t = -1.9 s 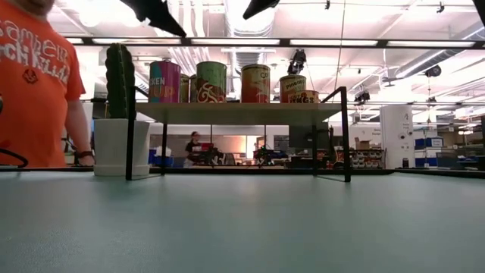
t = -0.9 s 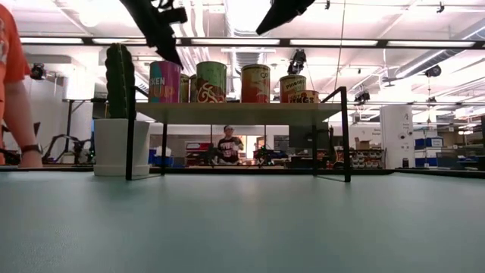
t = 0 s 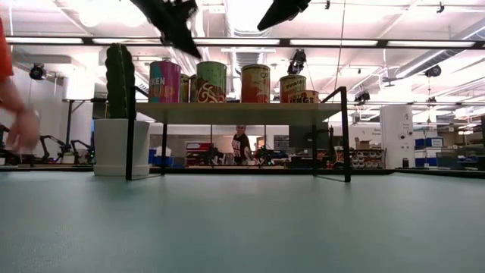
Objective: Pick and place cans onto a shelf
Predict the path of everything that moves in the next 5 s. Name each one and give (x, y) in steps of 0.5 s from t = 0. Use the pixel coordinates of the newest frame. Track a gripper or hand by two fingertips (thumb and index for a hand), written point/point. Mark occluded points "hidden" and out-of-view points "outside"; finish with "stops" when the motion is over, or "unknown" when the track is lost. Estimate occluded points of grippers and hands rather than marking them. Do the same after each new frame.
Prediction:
robot's left gripper: (201, 60)/(201, 60) (191, 15)/(191, 15) (179, 8)/(179, 8) (175, 18)/(175, 18) (176, 19)/(176, 19) stops
robot's right gripper: (257, 28)/(257, 28) (230, 28)/(230, 28) (209, 47)/(209, 47) (205, 41)/(205, 41) (201, 54)/(201, 54) (201, 49)/(201, 49) (206, 62)/(206, 62) (205, 64)/(205, 64) (203, 59)/(203, 59) (204, 44)/(204, 44) (204, 39)/(204, 39)

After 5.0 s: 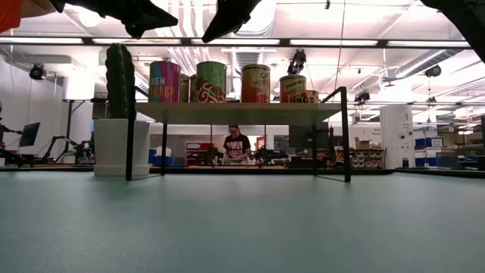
robot's left gripper: (177, 22)/(177, 22) (177, 22)/(177, 22) (177, 22)/(177, 22) (176, 24)/(176, 24) (176, 24)/(176, 24) (176, 31)/(176, 31) (179, 27)/(179, 27) (191, 23)/(191, 23) (198, 31)/(198, 31) (202, 55)/(202, 55) (204, 62)/(204, 62)
robot's right gripper: (204, 39)/(204, 39) (204, 39)/(204, 39) (213, 38)/(213, 38) (215, 40)/(215, 40) (221, 30)/(221, 30) (242, 19)/(242, 19) (267, 3)/(267, 3) outside stops

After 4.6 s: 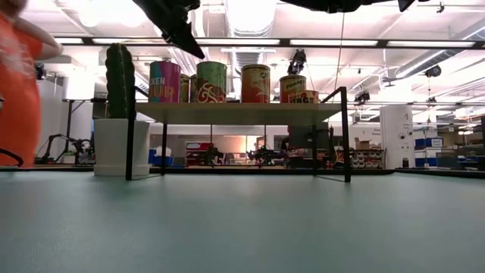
human hand on the left: outside (79, 168)/(78, 179) (105, 164)/(106, 173) (48, 104)/(42, 105) (38, 146)/(34, 153) outside outside outside outside outside outside
robot's left gripper: (203, 57)/(203, 57) (204, 62)/(204, 62) (203, 59)/(203, 59) (207, 63)/(207, 63) (204, 46)/(205, 45) (207, 39)/(205, 35) (229, 29)/(229, 25) (250, 43)/(252, 40) (259, 49)/(261, 47) (231, 38)/(234, 39) (191, 53)/(192, 53)
robot's right gripper: outside outside outside outside outside outside (280, 11)/(280, 11) (291, 14)/(291, 14) stops

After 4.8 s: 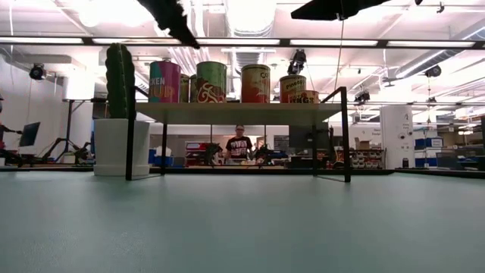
human hand on the left: outside outside outside outside outside outside outside outside outside (14, 82)/(26, 87) (13, 70)/(27, 77)
human hand on the right: outside outside outside outside outside outside outside outside (30, 98)/(20, 103) (62, 94)/(52, 102) (83, 96)/(79, 105)
robot's left gripper: (198, 45)/(199, 46) (186, 59)/(187, 60) (174, 62)/(175, 64) (174, 62)/(175, 64) (176, 62)/(177, 64) (184, 60)/(186, 61) (191, 56)/(192, 56) (196, 51)/(197, 49) (191, 50)/(189, 48) (160, 56)/(161, 58) (160, 71)/(160, 71)

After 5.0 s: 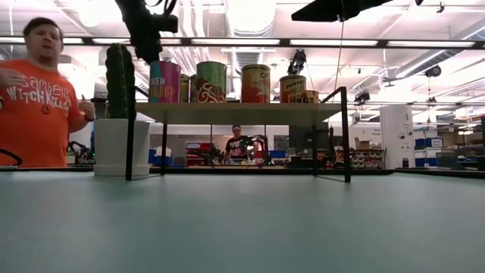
human hand on the right: (83, 96)/(79, 105) (60, 82)/(53, 89) (44, 67)/(24, 68) (36, 60)/(6, 61) (32, 61)/(2, 62) (29, 62)/(0, 62) (27, 62)/(0, 63) (26, 62)/(0, 64) (27, 63)/(0, 65) (15, 82)/(0, 87) (9, 100)/(0, 107)
robot's left gripper: (160, 71)/(160, 71) (165, 76)/(165, 76) (165, 76)/(165, 76) (168, 64)/(168, 64) (177, 51)/(177, 51) (175, 36)/(175, 36) (153, 28)/(153, 28) (134, 55)/(134, 55) (139, 62)/(139, 62) (148, 68)/(148, 68) (150, 67)/(150, 67)
robot's right gripper: (290, 17)/(290, 17) (290, 17)/(290, 17) (290, 17)/(290, 17) (290, 17)/(290, 17) (290, 17)/(290, 17) (287, 18)/(287, 18) (251, 38)/(251, 38) (238, 47)/(238, 47) (226, 62)/(226, 62) (228, 68)/(228, 68) (223, 73)/(223, 73)

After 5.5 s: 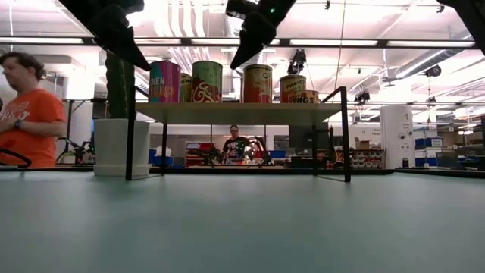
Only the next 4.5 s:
green can with swirl pattern: (207, 82) (204, 82) (200, 82) (196, 82) stops
red and yellow corn can: (258, 84) (258, 84) (259, 84) (261, 84) (248, 84) stops
dark olive green can: hidden hidden hidden (208, 90) (208, 90) (208, 90) (208, 90) (208, 90) (212, 90) (218, 90)
robot's left gripper: (150, 69)/(150, 69) (148, 75)/(148, 75) (149, 75)/(149, 75) (149, 76)/(149, 76) (155, 72)/(155, 72) (156, 56)/(156, 56) (162, 39)/(162, 39) (159, 64)/(159, 64) (163, 81)/(163, 81) (179, 76)/(179, 76)
robot's right gripper: (231, 67)/(231, 67) (225, 76)/(225, 76) (214, 80)/(214, 80) (220, 85)/(220, 85) (208, 82)/(208, 82) (217, 65)/(217, 65) (215, 37)/(215, 37) (228, 25)/(228, 25) (239, 36)/(239, 36) (240, 37)/(240, 37)

